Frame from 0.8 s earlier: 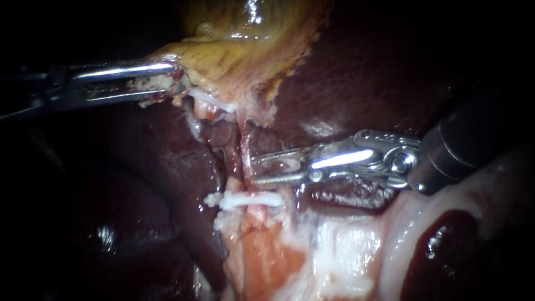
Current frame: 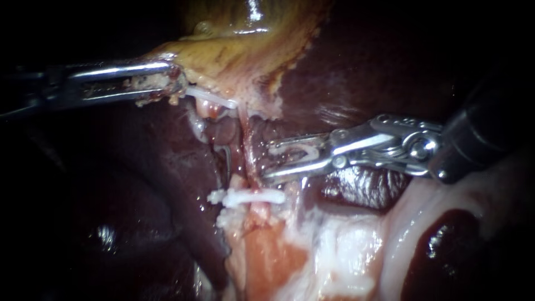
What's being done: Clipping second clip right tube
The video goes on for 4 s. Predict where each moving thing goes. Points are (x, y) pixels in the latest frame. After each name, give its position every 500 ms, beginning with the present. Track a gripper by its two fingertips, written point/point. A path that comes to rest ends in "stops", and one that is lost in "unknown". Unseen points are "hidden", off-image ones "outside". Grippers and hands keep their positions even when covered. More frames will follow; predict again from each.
white surgical clip: (293, 158) (297, 164) (302, 171) (281, 181) (260, 191) (243, 205) (242, 222) (244, 218) (243, 217)
right gripper: (265, 147)/(262, 177) (270, 152)/(265, 186) (276, 156)/(268, 194) (254, 166)/(247, 206) (232, 177)/(225, 217) (212, 191)/(207, 234) (207, 206)/(206, 254) (209, 205)/(207, 246) (207, 208)/(206, 239)

